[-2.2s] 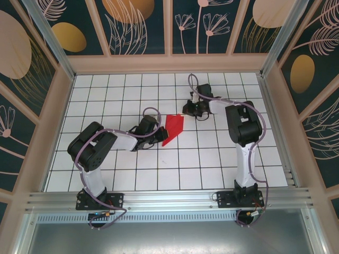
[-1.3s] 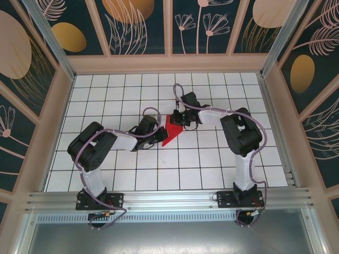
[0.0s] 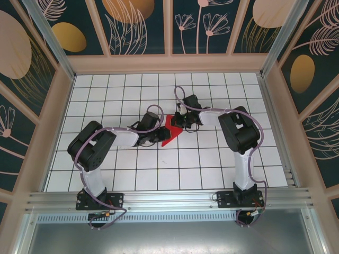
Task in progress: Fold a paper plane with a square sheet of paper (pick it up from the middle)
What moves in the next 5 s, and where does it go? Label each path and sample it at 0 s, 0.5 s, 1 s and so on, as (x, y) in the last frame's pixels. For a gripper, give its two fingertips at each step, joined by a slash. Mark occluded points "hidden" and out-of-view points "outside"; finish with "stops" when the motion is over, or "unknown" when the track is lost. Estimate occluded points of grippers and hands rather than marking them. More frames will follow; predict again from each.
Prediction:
robot's left gripper: (168, 136)/(170, 135) (167, 137)/(168, 137) (167, 140)/(168, 140) (166, 142)/(167, 142) (166, 144)/(166, 144) (165, 146)/(165, 146) (164, 143)/(165, 143) (169, 134)/(170, 134) (167, 140)/(167, 140) (162, 147)/(163, 147) (167, 135)/(167, 135)

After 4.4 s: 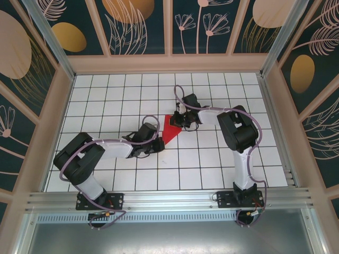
red paper sheet: (172, 128) (171, 128) (171, 127) (171, 127) (171, 126) (171, 125) (171, 124) (170, 125) (169, 125) (169, 123) (167, 118)
robot's left gripper: (163, 146)/(163, 146) (167, 133)/(168, 133) (164, 142)/(164, 142) (164, 142)/(165, 142) (164, 142)/(165, 142) (164, 142)/(165, 142) (164, 142)/(165, 142) (163, 136)/(168, 135) (149, 132)/(159, 128) (142, 133)/(155, 127) (142, 133)/(155, 127)
robot's right gripper: (170, 125)/(171, 125) (170, 124)/(171, 124) (170, 124)/(171, 124) (168, 130)/(169, 130) (166, 136)/(166, 136) (166, 135)/(167, 135) (178, 113)/(178, 113) (182, 111)/(186, 113) (170, 122)/(175, 124) (168, 123)/(171, 124) (166, 121)/(169, 122)

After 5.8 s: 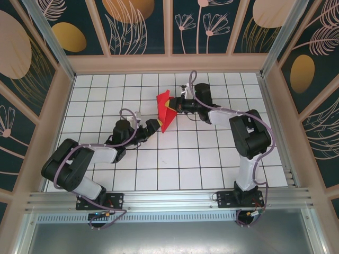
red paper sheet: (166, 110) (164, 109) (162, 110) (156, 109) (148, 107) hidden (146, 121) (146, 120) (144, 122) (152, 123) (164, 124)
robot's left gripper: (154, 131)/(161, 124) (160, 121)/(164, 116) (158, 116)/(160, 114) (156, 117)/(157, 116) (137, 112)/(140, 112) (138, 122)/(141, 122) (144, 124)/(153, 124) (126, 121)/(142, 116) (113, 129)/(127, 120) (119, 128)/(133, 119) (133, 127)/(142, 121)
robot's right gripper: (166, 105)/(166, 105) (163, 103)/(163, 103) (163, 105)/(163, 105) (167, 105)/(170, 109) (179, 106)/(187, 109) (184, 108)/(192, 112) (185, 109)/(193, 114) (149, 114)/(155, 115) (139, 122)/(144, 122) (146, 126)/(150, 125) (167, 127)/(170, 126)

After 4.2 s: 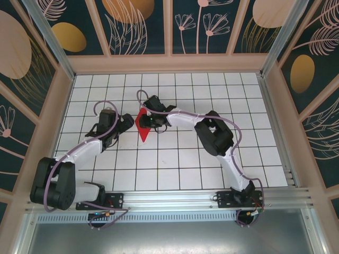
red paper sheet: (144, 123) (156, 124) (167, 123) (170, 122) stops
robot's left gripper: (115, 129)/(129, 119) (124, 128)/(136, 120) (139, 128)/(147, 122) (155, 125)/(160, 121) (159, 125)/(164, 122) (161, 125)/(166, 121) (162, 124)/(167, 120) (161, 123)/(167, 119) (159, 123)/(164, 120) (159, 123)/(165, 120) (162, 122)/(165, 120)
robot's right gripper: (142, 124)/(146, 124) (152, 127)/(156, 126) (168, 126)/(171, 126) (171, 125)/(174, 125) stops

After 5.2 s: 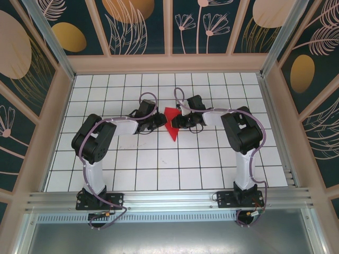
red paper sheet: (172, 122) (171, 123) (167, 122) (163, 120) (161, 120) (162, 120) (164, 121) (166, 122) (167, 124) stops
robot's left gripper: (162, 122)/(165, 121) (163, 123)/(163, 123) (155, 122)/(155, 122) (154, 122)/(154, 121) (154, 122)/(154, 122) (154, 122)/(154, 121) (151, 124)/(157, 119) (150, 121)/(159, 114) (156, 121)/(163, 116) (158, 124)/(164, 120) (159, 125)/(164, 122)
robot's right gripper: (171, 125)/(174, 125) (174, 120)/(179, 120) (171, 123)/(179, 120) (163, 135)/(169, 129) (161, 133)/(165, 129) (160, 129)/(162, 127) (164, 128)/(165, 128) (170, 124)/(171, 123) (170, 127)/(170, 126) (171, 129)/(171, 129) (172, 130)/(172, 130)

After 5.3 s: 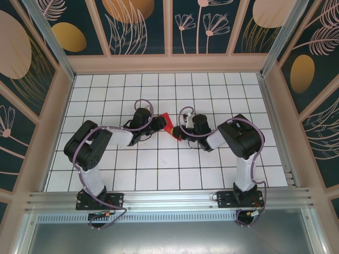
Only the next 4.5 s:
red paper sheet: (168, 125) (168, 124) (168, 123) (171, 123) (173, 123) stops
robot's left gripper: (161, 124)/(165, 122) (162, 123)/(167, 121) (163, 122)/(168, 120) (163, 122)/(168, 119) (163, 120)/(167, 118) (166, 120)/(170, 118) (169, 119)/(172, 118) stops
robot's right gripper: (172, 131)/(172, 131) (169, 130)/(171, 130) (168, 129)/(171, 129) (172, 129)/(172, 129) (176, 129)/(176, 129) stops

